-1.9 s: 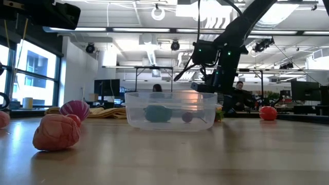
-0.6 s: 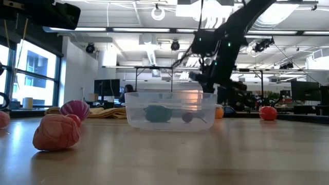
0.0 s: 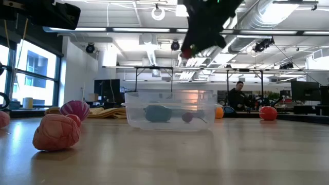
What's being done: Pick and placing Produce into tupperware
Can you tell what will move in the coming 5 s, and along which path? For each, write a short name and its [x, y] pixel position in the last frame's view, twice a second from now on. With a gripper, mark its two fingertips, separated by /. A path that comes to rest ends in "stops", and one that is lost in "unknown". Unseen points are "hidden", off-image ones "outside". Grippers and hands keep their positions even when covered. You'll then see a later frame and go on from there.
red strawberry with green leaves: [189, 52] [182, 61] [181, 90] [182, 103] [181, 108] [181, 112] [181, 115] stops
robot's right gripper: [183, 51]/[188, 56] [178, 56]/[182, 60] [175, 88]/[179, 89] [176, 100]/[180, 100] [174, 106]/[178, 106] [174, 107]/[179, 106] [174, 81]/[181, 83] [224, 58]/[235, 59] [252, 69]/[265, 67] [259, 70]/[271, 69] [267, 96]/[281, 98]

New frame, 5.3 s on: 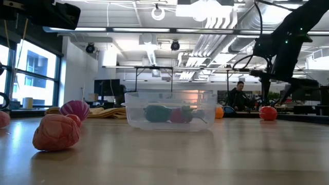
robot's right gripper: [266, 102]/[280, 106] [263, 102]/[284, 106] [259, 109]/[282, 113] [258, 114]/[281, 118] [258, 114]/[280, 117] [258, 114]/[281, 117] [257, 118]/[280, 121] [258, 118]/[279, 120] [258, 118]/[279, 120] stops

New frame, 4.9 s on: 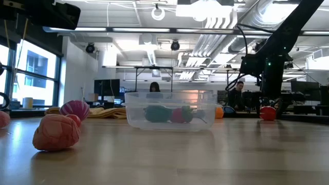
red tomato: [268, 113] [266, 108] [265, 104] [237, 73] [209, 43] [186, 43] [173, 66] [174, 85] [180, 88] [182, 95] [184, 110]
dark red cherry: [187, 117] [187, 117] [187, 117] [187, 117] [187, 117] [187, 117] [187, 117] [187, 117] [187, 117] [187, 117] [196, 117]
robot's right gripper: [260, 118]/[276, 120] [259, 118]/[275, 120] [256, 107]/[271, 110] [234, 79]/[246, 86] [200, 36]/[206, 49] [176, 32]/[179, 47] [162, 71]/[167, 78] [165, 91]/[172, 92] [171, 95]/[179, 94] [171, 101]/[180, 100] [171, 101]/[181, 100]

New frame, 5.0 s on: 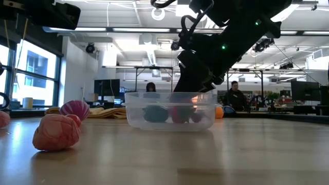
robot's right gripper: [171, 101]/[181, 100] [167, 82]/[179, 83] [190, 43]/[205, 45] [202, 64]/[216, 67] [203, 90]/[217, 92] [204, 92]/[219, 93] [209, 99]/[224, 100] [208, 105]/[223, 105] [208, 106]/[223, 106] [208, 107]/[226, 107] [208, 110]/[227, 110]

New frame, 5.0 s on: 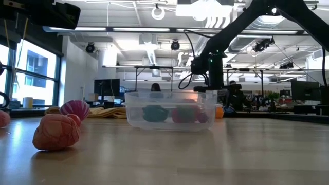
orange: [217, 113] [217, 113] [217, 113] [217, 113] [217, 113] [217, 113] [217, 113] [217, 113] [217, 113] [212, 102] [198, 75]
robot's right gripper: [208, 110]/[227, 110] [208, 112]/[227, 111] [209, 112]/[227, 111] [208, 112]/[227, 111] [208, 114]/[227, 114] [209, 114]/[227, 114] [210, 117]/[226, 117] [210, 117]/[223, 117] [210, 117]/[223, 117] [206, 107]/[218, 107] [192, 79]/[202, 81]

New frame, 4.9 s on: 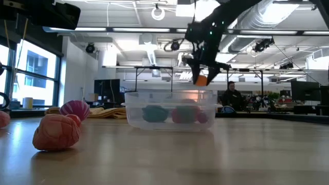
red tomato: [187, 111] [187, 111] [187, 111] [187, 111] [187, 111] [191, 111] stops
orange: [201, 81] [186, 51] [174, 39] [166, 54] [163, 91] [163, 104] [164, 107] [162, 109] stops
robot's right gripper: [195, 85]/[206, 86] [179, 52]/[186, 56] [166, 10]/[170, 24] [163, 67]/[169, 72] [163, 100]/[168, 102] [164, 115]/[169, 115] [163, 115]/[168, 115] [161, 114]/[167, 113] [172, 63]/[180, 65] [218, 27]/[224, 28] [214, 35]/[216, 41]

